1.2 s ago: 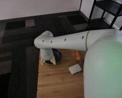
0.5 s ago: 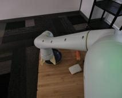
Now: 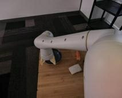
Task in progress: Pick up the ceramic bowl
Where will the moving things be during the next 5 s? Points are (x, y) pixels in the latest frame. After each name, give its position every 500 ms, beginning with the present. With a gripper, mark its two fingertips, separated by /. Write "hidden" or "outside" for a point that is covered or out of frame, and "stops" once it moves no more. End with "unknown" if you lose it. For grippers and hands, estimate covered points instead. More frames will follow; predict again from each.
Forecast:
dark blue ceramic bowl: (52, 56) (52, 56) (52, 56) (52, 56) (52, 56) (52, 56) (52, 56) (52, 56) (52, 56) (53, 56) (56, 55)
robot's right gripper: (43, 64)/(55, 63) (43, 64)/(55, 63) (44, 63)/(56, 62) (43, 61)/(54, 59) (41, 61)/(52, 57) (40, 61)/(51, 57) (41, 61)/(51, 57) (41, 61)/(51, 58) (42, 62)/(52, 58) (46, 61)/(49, 59) (47, 58)/(48, 57)

